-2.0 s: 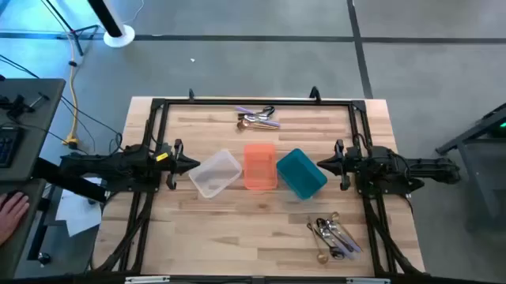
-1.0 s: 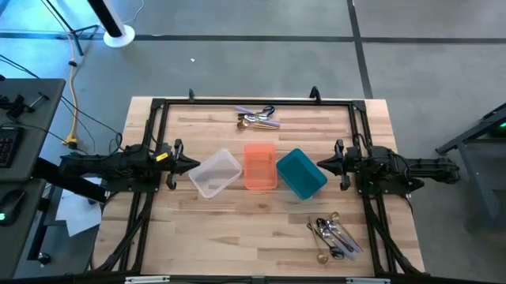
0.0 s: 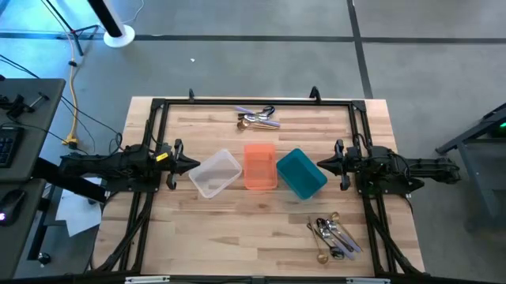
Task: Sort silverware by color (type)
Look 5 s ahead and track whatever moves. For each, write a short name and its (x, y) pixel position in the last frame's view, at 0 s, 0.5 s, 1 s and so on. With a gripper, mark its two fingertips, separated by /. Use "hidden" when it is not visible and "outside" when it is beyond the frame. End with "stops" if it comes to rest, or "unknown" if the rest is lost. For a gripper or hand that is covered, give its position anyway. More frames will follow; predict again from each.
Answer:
robot's left gripper: (200, 165)/(200, 165) (200, 165)/(200, 165) (200, 165)/(200, 165) (200, 165)/(200, 165) (200, 165)/(200, 165) (200, 165)/(200, 165) (200, 165)/(200, 165) (197, 159)/(197, 159) (197, 131)/(197, 131) (210, 130)/(210, 130) (211, 129)/(211, 129)
robot's right gripper: (317, 164)/(317, 164) (317, 164)/(317, 164) (317, 164)/(317, 164) (317, 164)/(317, 164) (317, 163)/(317, 163) (344, 129)/(344, 129) (317, 123)/(317, 123) (296, 134)/(296, 134) (297, 129)/(297, 129) (294, 135)/(294, 135) (277, 120)/(277, 120)

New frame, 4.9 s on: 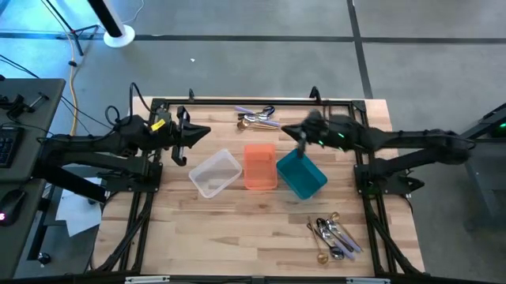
purple-handled silver spoon: (262, 121) (262, 121) (263, 121) (265, 121) (267, 121) (270, 121) (272, 124) (272, 126) stops
robot's right gripper: (281, 126)/(281, 126) (275, 116)/(277, 115) (271, 124)/(277, 121) (271, 128)/(277, 124) (275, 127)/(277, 125) (277, 129)/(278, 129) (283, 134)/(283, 134) (287, 132)/(288, 132) (280, 134)/(284, 129) (280, 137)/(286, 131) (283, 138)/(285, 136)

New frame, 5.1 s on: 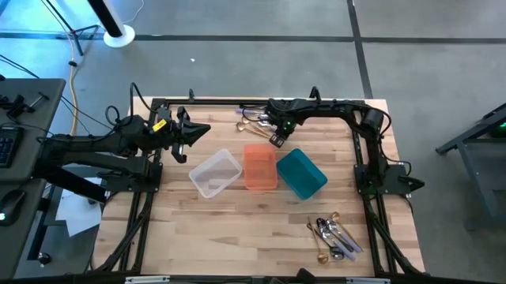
robot's right gripper: (284, 138)/(285, 137) (285, 140)/(286, 138) (284, 130)/(284, 130) (277, 125)/(277, 125) (270, 123)/(276, 118) (268, 129)/(274, 125) (272, 131)/(278, 127) (270, 131)/(277, 127) (272, 130)/(272, 130) (273, 130)/(273, 130) (272, 126)/(272, 126)

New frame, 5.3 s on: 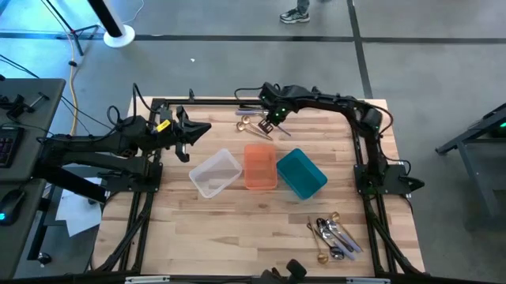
purple-handled silver spoon: (276, 125) (285, 123) (279, 130) (276, 133) (275, 131) (270, 131) stops
robot's left gripper: (211, 125)/(211, 125) (211, 123)/(211, 123) (221, 119)/(221, 119) (231, 125)/(231, 125) (247, 129)/(247, 131) (271, 132)/(272, 142) (276, 138)/(276, 147) (276, 138)/(276, 140) stops
robot's right gripper: (272, 122)/(272, 122) (283, 124)/(283, 124) (274, 127)/(274, 127) (277, 131)/(277, 131) (273, 130)/(273, 130) (270, 129)/(270, 129) (270, 129)/(270, 129) (270, 128)/(270, 128) (270, 129)/(270, 129) (270, 135)/(269, 134) (270, 140)/(269, 130)

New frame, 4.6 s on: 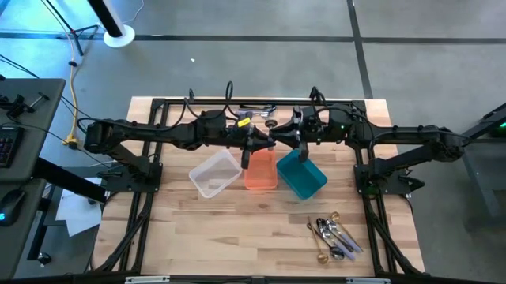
purple-handled silver spoon: (270, 134) (269, 130) (260, 130) (239, 127) (217, 124) (209, 132) (210, 147) (212, 161) (215, 167) (217, 173) (218, 175)
robot's left gripper: (276, 139)/(276, 140) (276, 137)/(276, 138) (265, 137)/(265, 138) (244, 134)/(244, 135) (221, 131)/(221, 132) (212, 128)/(212, 129) (213, 149)/(214, 149) (212, 167)/(212, 168) (211, 174)/(211, 175) (209, 180)/(209, 181) (208, 180)/(209, 182)
robot's right gripper: (270, 137)/(269, 133) (269, 140)/(269, 130) (283, 132)/(283, 122) (296, 126)/(297, 115) stops

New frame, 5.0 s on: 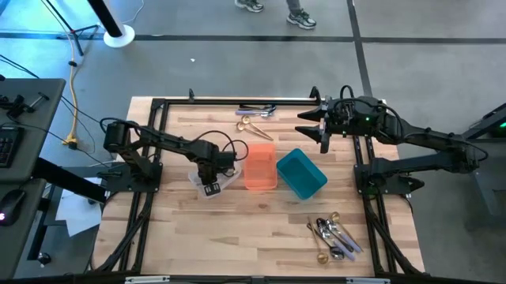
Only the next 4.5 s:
robot's left gripper: (208, 180)/(209, 182) (208, 179)/(209, 182) (209, 175)/(210, 181) (208, 174)/(210, 180) (216, 156)/(219, 163) (224, 116)/(225, 125) (228, 122)/(229, 132) stops

